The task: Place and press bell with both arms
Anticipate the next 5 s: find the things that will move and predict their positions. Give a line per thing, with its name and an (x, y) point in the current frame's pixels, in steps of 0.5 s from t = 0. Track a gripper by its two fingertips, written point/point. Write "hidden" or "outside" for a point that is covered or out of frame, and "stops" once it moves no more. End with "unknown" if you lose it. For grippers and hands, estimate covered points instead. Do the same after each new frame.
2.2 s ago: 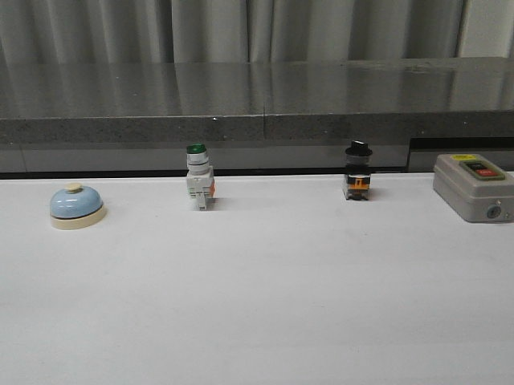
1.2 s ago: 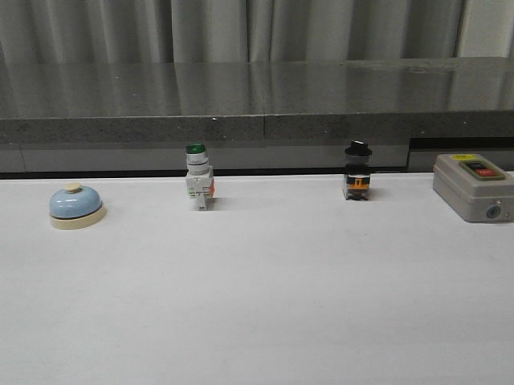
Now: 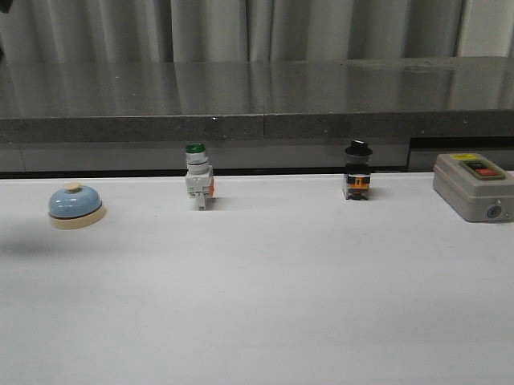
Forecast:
blue bell with cream base: (76, 206) (76, 206) (76, 206) (72, 205) (108, 172) (154, 130) (247, 201) (252, 250) stops
robot's left gripper: outside (35, 132)/(88, 133) (50, 188)/(100, 191) (58, 207)/(100, 209) (62, 177)/(98, 179) (145, 126)/(181, 131) (241, 193)/(279, 208) (243, 237)/(285, 256) (255, 193)/(288, 204) (180, 102)/(181, 102) (21, 78)/(22, 78)

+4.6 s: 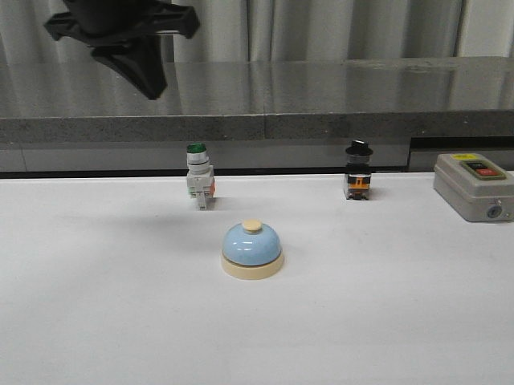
robot's left gripper: (153, 90)/(154, 90) outside outside outside outside outside outside outside stops

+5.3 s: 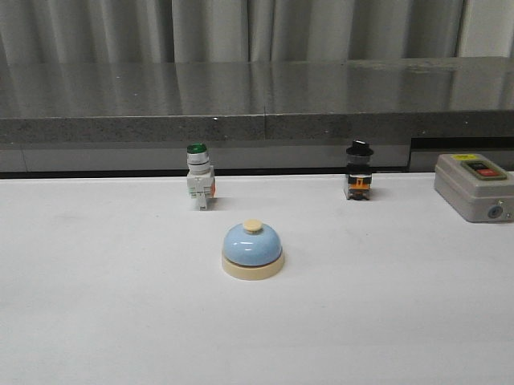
robot's right gripper: outside (423, 74)/(423, 74) (287, 145)/(287, 145) (256, 220)/(256, 220) (264, 221)/(264, 221) (365, 104)/(365, 104) outside outside outside outside outside

